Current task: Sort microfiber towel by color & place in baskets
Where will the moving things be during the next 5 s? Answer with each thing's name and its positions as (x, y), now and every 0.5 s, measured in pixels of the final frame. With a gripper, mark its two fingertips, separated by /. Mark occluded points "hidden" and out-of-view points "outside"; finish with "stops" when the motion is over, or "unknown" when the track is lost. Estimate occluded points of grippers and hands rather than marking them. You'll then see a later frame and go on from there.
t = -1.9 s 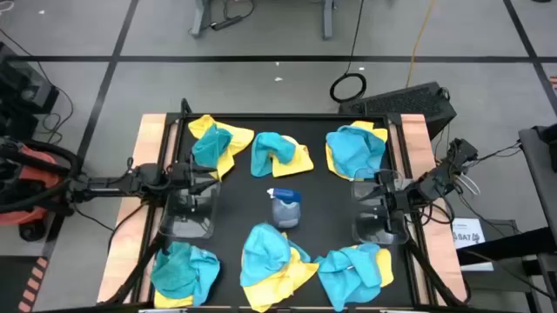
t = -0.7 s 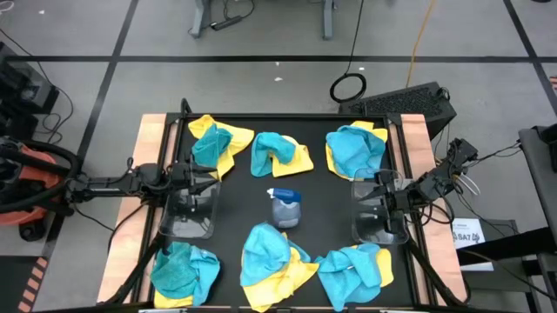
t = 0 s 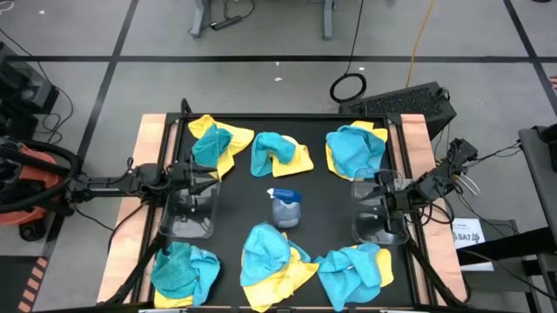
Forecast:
robot's left gripper: (218, 172)/(218, 182) (218, 172)/(218, 182) (218, 172)/(218, 182) (218, 172)/(218, 182) (218, 172)/(218, 182) (218, 172)/(218, 182) (218, 172)/(218, 182) (218, 172)/(218, 182) (218, 172)/(218, 182) (210, 164)/(211, 174) (196, 135)/(201, 145)

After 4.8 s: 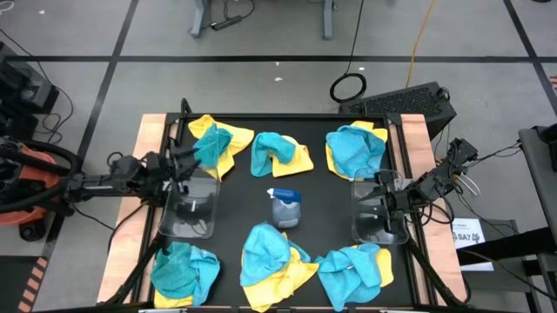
teal towel: (211, 145) (211, 145) (211, 145) (211, 146) (211, 147) (214, 144) (217, 140) (211, 158) (203, 181) (197, 199) (200, 199)
clear plastic basket: (191, 201) (191, 201) (191, 201) (194, 202) (202, 205) stops
robot's left gripper: (200, 149)/(202, 160) (202, 129)/(209, 137) (210, 133)/(217, 141) (208, 142)/(216, 151) (209, 152)/(215, 159) (210, 150)/(210, 150) (207, 134)/(207, 134) (194, 143)/(194, 143) (190, 161)/(190, 161) (195, 196)/(195, 196) (197, 197)/(197, 197)

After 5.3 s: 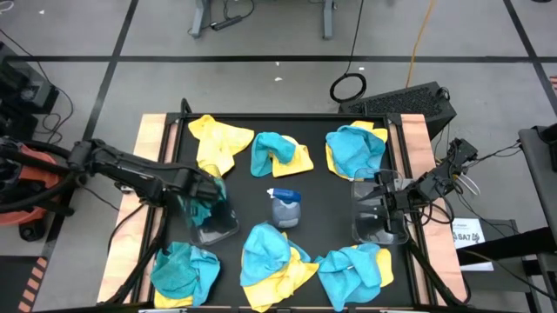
teal towel: (201, 199) (198, 196) (195, 194) (191, 191) (191, 191) (194, 188) (196, 185) (201, 182) (205, 181) (199, 183) (199, 183)
clear plastic basket: (206, 206) (204, 203) (202, 200) (200, 197) (200, 197) (200, 197) (199, 195) (202, 192) (203, 192) (198, 193) (198, 193)
robot's left gripper: (192, 189)/(192, 189) (188, 177)/(188, 177) (180, 170)/(181, 171) (184, 164)/(187, 176) (209, 189)/(212, 201) (219, 217)/(221, 230) (213, 218)/(214, 230) (201, 224)/(201, 226) (196, 227)/(196, 229) (194, 226)/(194, 228) (192, 220)/(194, 235)

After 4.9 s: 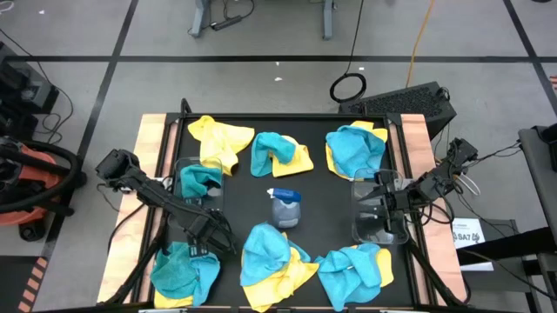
teal towel: (270, 152) (270, 152) (270, 152) (270, 152) (270, 152) (270, 152) (269, 154) (266, 159) (264, 162) (261, 158) (255, 151)
yellow towel: (290, 157) (290, 157) (290, 157) (290, 157) (290, 157) (290, 157) (290, 157) (290, 157) (289, 160) (287, 163) (274, 171)
robot's left gripper: (192, 221)/(194, 233) (208, 216)/(209, 233) (230, 196)/(229, 214) (237, 170)/(239, 188) (254, 142)/(257, 160) (260, 125)/(264, 140) (263, 133)/(268, 146) (261, 150)/(266, 162) (258, 161)/(258, 162) (257, 157)/(257, 158) (242, 147)/(243, 148)

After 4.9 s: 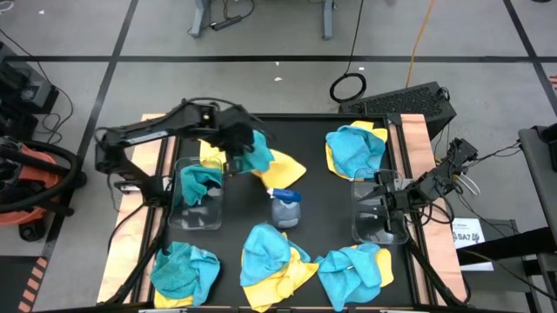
teal towel: (252, 152) (267, 145) (281, 139) (281, 134) (241, 147) (214, 172) (204, 189) (197, 202) (197, 205) stops
yellow towel: (278, 170) (262, 175) (262, 169) stops
robot's left gripper: (244, 150)/(244, 151) (259, 141)/(260, 145) (277, 134)/(278, 139) (276, 131)/(276, 132) (237, 141)/(237, 142) (208, 168)/(208, 169) (188, 188)/(188, 189) (190, 199)/(190, 201) (194, 197)/(194, 208) (201, 190)/(202, 204) (207, 165)/(208, 180)

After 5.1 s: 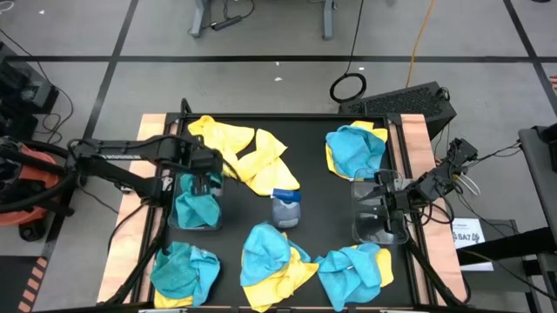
yellow towel: (219, 142) (219, 142) (219, 142) (219, 142) (219, 142) (219, 142) (219, 142) (220, 141) (225, 138) (239, 130) (247, 124)
robot's left gripper: (208, 159)/(210, 174) (212, 133)/(219, 146) (220, 133)/(226, 145) (219, 133)/(225, 145) (218, 131)/(225, 142) (210, 127)/(219, 136) (209, 135)/(217, 143) (219, 140)/(219, 140) (230, 129)/(230, 129) (245, 109)/(245, 109) (259, 98)/(259, 98)
robot's right gripper: (360, 211)/(358, 201) (360, 211)/(358, 201) (360, 211)/(358, 201) (360, 211)/(358, 201) (360, 211)/(358, 201) (360, 211)/(358, 201) (360, 211)/(358, 201) (360, 211)/(358, 201) (362, 210)/(360, 200) (364, 194)/(363, 185) (372, 180)/(373, 160)

